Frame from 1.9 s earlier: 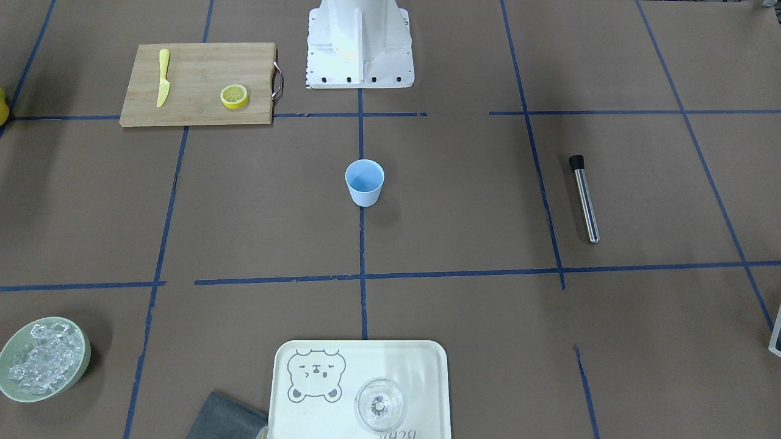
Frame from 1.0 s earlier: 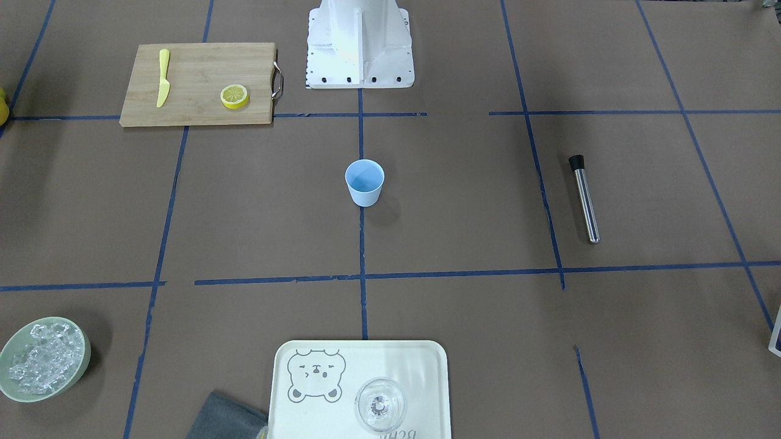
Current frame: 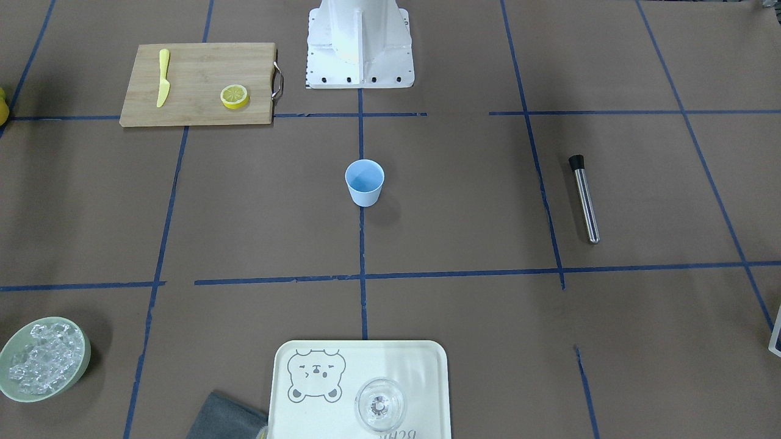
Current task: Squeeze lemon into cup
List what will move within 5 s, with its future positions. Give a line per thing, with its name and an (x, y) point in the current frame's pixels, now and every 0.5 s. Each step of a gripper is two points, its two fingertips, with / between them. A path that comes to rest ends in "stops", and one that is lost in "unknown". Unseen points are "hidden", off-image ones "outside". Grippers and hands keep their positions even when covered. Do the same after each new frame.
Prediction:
robot's right gripper: outside (24, 136)/outside (145, 116)/(98, 125) (219, 100)/(177, 105) (252, 102)/(212, 105) (256, 104)/(217, 108) (256, 104)/(219, 107) (252, 108)/(220, 110) (253, 107)/(220, 110) (253, 106)/(222, 108) (252, 105)/(226, 108)

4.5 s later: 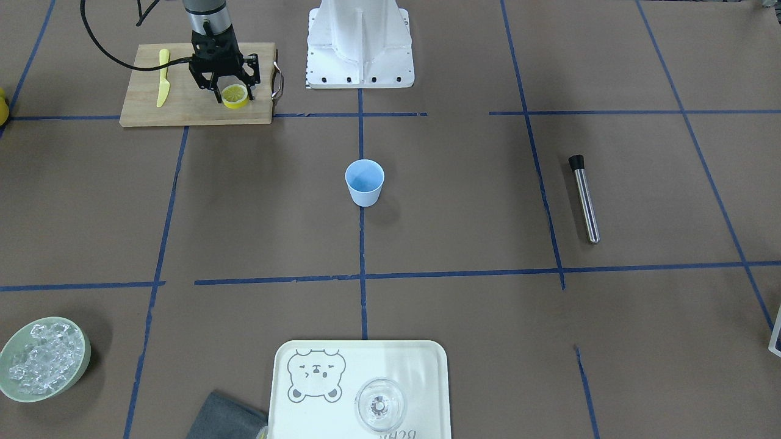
yellow lemon slice: (234, 94) (234, 88) (234, 82) (251, 86) (283, 98) (315, 110) (333, 123) (347, 137) (361, 152) (364, 168) (366, 184)
robot's right gripper: (253, 106)/(223, 108) (252, 105)/(227, 107) (248, 100)/(238, 101) (245, 100)/(236, 101) (265, 100)/(257, 101) (314, 122)/(305, 122) (359, 153)/(350, 152) (366, 166)/(357, 165) (364, 172)/(355, 171) (377, 171)/(342, 169) (381, 169)/(335, 167)

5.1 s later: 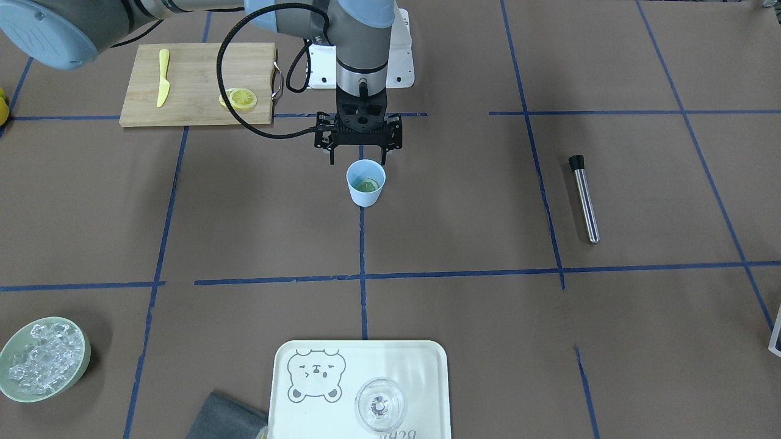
steel muddler with black tip: (585, 199) (585, 199) (585, 199) (585, 199) (585, 199) (585, 199) (585, 199) (585, 199) (587, 198) (590, 201) (596, 217)
robot's left gripper: outside outside outside outside/(755, 164) (700, 213)/(652, 196) (641, 221)/(605, 216) (614, 228)/(585, 225) (602, 226)/(575, 223) (597, 229)/(585, 228) (596, 228)/(583, 226) (597, 245)/(582, 239)
robot's right gripper: (380, 170)/(333, 169) (337, 192)/(284, 195) (173, 230)/(107, 245) outside outside outside outside outside outside outside outside

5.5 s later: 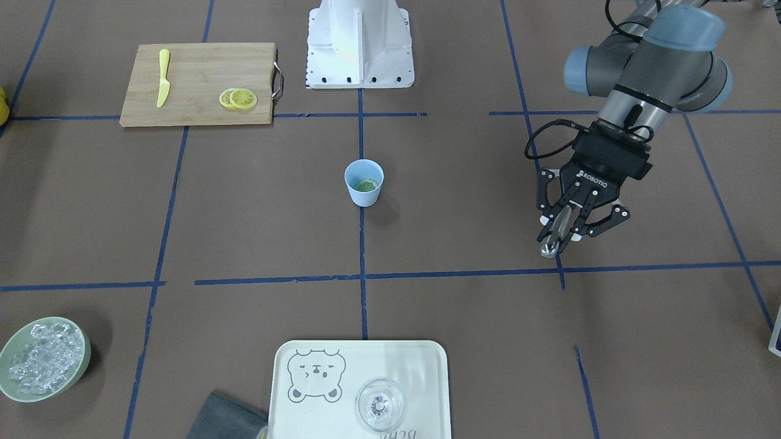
steel muddler with black tip: (563, 223) (495, 190) (427, 158) (398, 153) (378, 155) (364, 158) (363, 162) (365, 159) (380, 178) (420, 205) (476, 209)
robot's left gripper: (555, 251)/(539, 242) (483, 207)/(470, 194) (419, 150)/(410, 135) (371, 143)/(362, 129) (363, 150)/(354, 136) (362, 155)/(354, 142) (362, 163)/(353, 151) (364, 150)/(354, 137) (375, 172)/(363, 158) (402, 220)/(388, 209) (497, 235)/(480, 226)

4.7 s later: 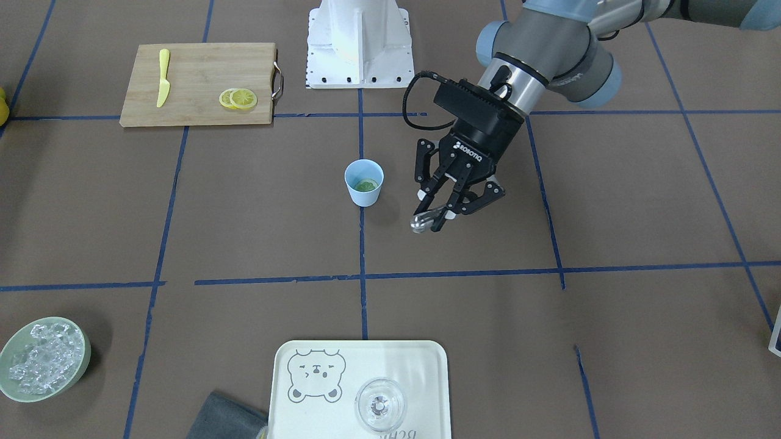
steel muddler with black tip: (437, 215) (497, 206) (556, 197) (585, 197) (586, 204) (577, 202) stops
robot's left gripper: (429, 230)/(414, 220) (529, 236)/(512, 228) (579, 229)/(563, 228) (607, 231)/(592, 231) (605, 237)/(591, 238) (586, 231)/(573, 232) (584, 231)/(571, 232) (592, 229)/(575, 230) (609, 224)/(564, 224) (749, 229)/(690, 221) outside

